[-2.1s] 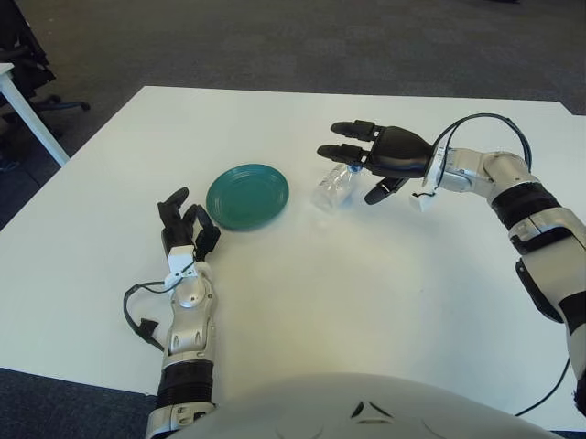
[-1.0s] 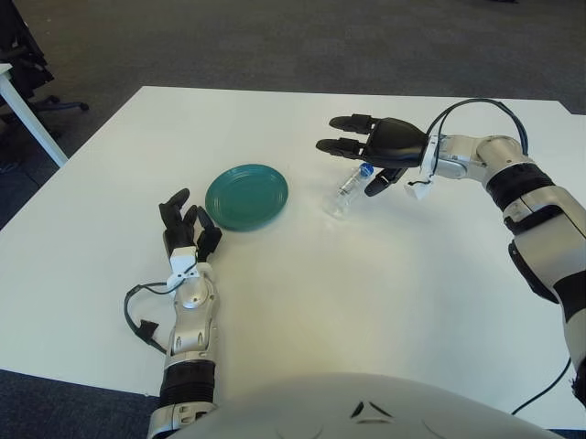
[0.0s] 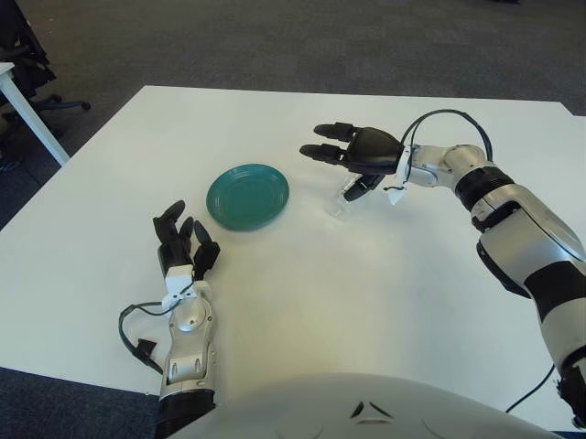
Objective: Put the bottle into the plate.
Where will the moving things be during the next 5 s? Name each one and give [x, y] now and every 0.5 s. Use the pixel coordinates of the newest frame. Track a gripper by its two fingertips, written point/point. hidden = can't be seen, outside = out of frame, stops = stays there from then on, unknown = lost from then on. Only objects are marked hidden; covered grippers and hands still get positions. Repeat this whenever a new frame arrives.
left gripper: [197, 222]/[183, 202] [194, 233]/[180, 211] [187, 246]/[173, 221] [180, 252]/[166, 225] [174, 255]/[162, 228] [171, 256]/[158, 229] [168, 257]/[154, 230] [167, 260]/[153, 232] [167, 264]/[153, 234] [170, 265]/[156, 234] [173, 266]/[159, 235]
right gripper: [346, 198]/[300, 150] [338, 209]/[294, 161] [338, 222]/[297, 174] [342, 225]/[303, 176] [343, 224]/[306, 174] [345, 221]/[311, 170] [347, 216]/[318, 165] stops

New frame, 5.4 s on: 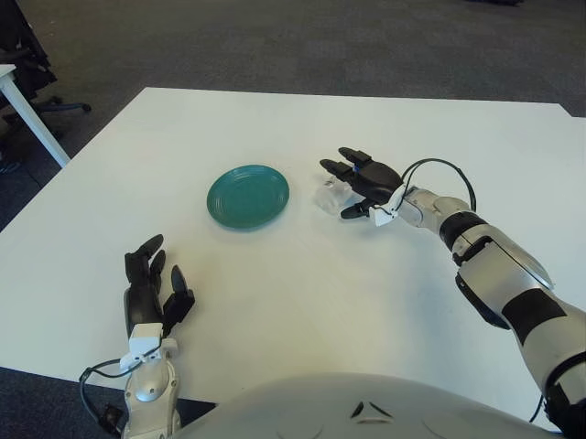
clear plastic bottle with blue cap: [338, 189] [338, 189] [345, 195] [351, 198] [352, 198] [352, 198] [344, 188] [319, 184] [300, 188] [290, 192] [280, 196]
left gripper: [175, 266]/[161, 236] [176, 266]/[162, 237] [177, 267]/[164, 237] [177, 269]/[165, 237] [176, 269]/[164, 238] [175, 268]/[163, 239] [175, 264]/[165, 235] [181, 258]/[170, 230] [188, 255]/[175, 227] [194, 254]/[181, 227] [200, 253]/[187, 226]
right gripper: [342, 215]/[320, 162] [343, 215]/[322, 166] [346, 220]/[332, 181] [348, 223]/[339, 189] [349, 223]/[340, 190] [350, 224]/[340, 191] [344, 214]/[331, 181] [323, 209]/[304, 177] [307, 212]/[284, 180] [298, 215]/[272, 184] [289, 217]/[261, 187]

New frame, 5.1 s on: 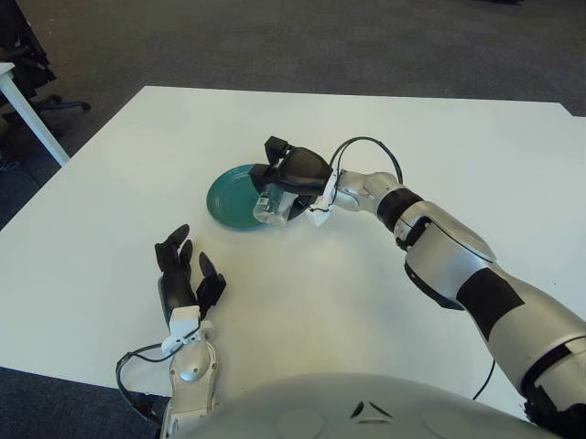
clear plastic bottle with blue cap: [278, 197] [258, 192] [253, 197] [255, 194] [255, 195] [262, 194] [271, 194] [280, 194] [289, 194] [293, 192] [292, 188]
left gripper: [201, 253]/[188, 226] [208, 253]/[191, 226] [211, 254]/[193, 227] [212, 255]/[193, 228] [213, 256]/[193, 228] [204, 248]/[184, 223] [193, 238]/[173, 215] [186, 223]/[167, 202] [180, 209]/[162, 190] [181, 201]/[170, 181] [196, 197]/[195, 175]
right gripper: [287, 218]/[258, 187] [268, 216]/[237, 181] [264, 219]/[233, 186] [266, 217]/[235, 183] [266, 217]/[235, 184] [273, 216]/[241, 184] [283, 215]/[249, 184] [291, 215]/[260, 185] [300, 214]/[270, 185] [303, 214]/[275, 185] [302, 211]/[273, 180]

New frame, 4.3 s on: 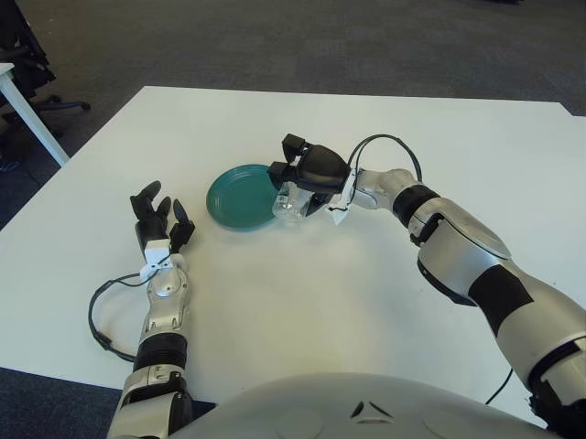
clear plastic bottle with blue cap: [295, 194] [291, 190] [292, 185] [299, 173] [295, 174] [294, 173] [292, 171] [293, 165] [294, 160] stops
green plate: [247, 197] [247, 197] [247, 197] [250, 196] [252, 196] [256, 195] [264, 195] [283, 195] [291, 197] [297, 199] [298, 199]
left gripper: [176, 200]/[158, 182] [189, 202]/[188, 178] [207, 190]/[206, 169] [217, 190]/[214, 167] [220, 189]/[217, 166] [224, 189]/[220, 166] [234, 189]/[231, 165] [255, 190]/[252, 165] [264, 193]/[261, 167] [265, 197]/[263, 171] [250, 197]/[242, 172]
right gripper: [305, 214]/[277, 186] [301, 213]/[273, 183] [302, 207]/[273, 176] [308, 197]/[281, 164] [304, 198]/[276, 164] [302, 197]/[275, 163] [301, 194]/[275, 161] [301, 188]/[277, 155] [301, 184]/[277, 150] stops

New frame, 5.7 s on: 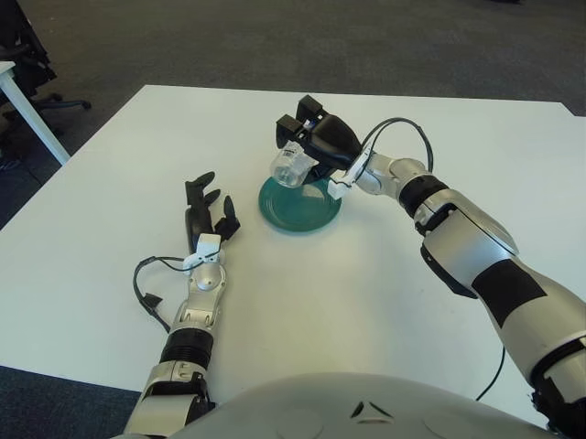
clear plastic bottle with blue cap: [299, 158] [302, 162] [305, 165] [308, 169] [311, 175] [313, 181] [313, 183] [313, 185] [310, 186] stops
left gripper: [228, 197]/[213, 174] [223, 204]/[208, 181] [219, 212]/[202, 188] [211, 223]/[194, 198] [207, 233]/[191, 206] [213, 236]/[199, 206] [218, 235]/[204, 203] [221, 234]/[207, 201] [224, 230]/[210, 198] [227, 228]/[212, 197] [226, 226]/[211, 196]
right gripper: [305, 182]/[280, 147] [306, 186]/[284, 151] [307, 190]/[288, 154] [308, 194]/[291, 159] [310, 200]/[294, 165] [312, 205]/[295, 170] [312, 206]/[295, 172] [310, 207]/[295, 173] [309, 205]/[289, 162] [308, 203]/[286, 155] [304, 188]/[288, 143]

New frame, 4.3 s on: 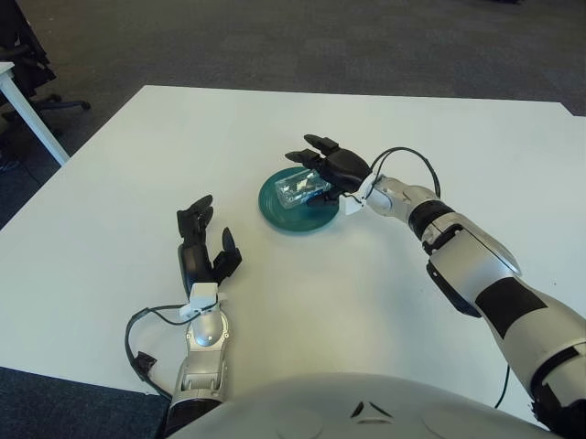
left gripper: [226, 229]/[211, 197] [227, 227]/[212, 196] [225, 222]/[210, 194] [225, 212]/[210, 190] [224, 206]/[210, 186] [214, 207]/[201, 187] [210, 208]/[199, 189] [208, 208]/[199, 191] [204, 209]/[194, 193] [206, 211]/[197, 193] [206, 214]/[198, 195]
right gripper: [308, 203]/[286, 155] [307, 197]/[287, 150] [305, 173]/[291, 135] [320, 151]/[306, 131] [325, 150]/[323, 135] [333, 153]/[337, 137] [342, 158]/[347, 142] [350, 164]/[356, 147] [362, 168]/[371, 151] [363, 169]/[369, 152] [353, 173]/[355, 155]

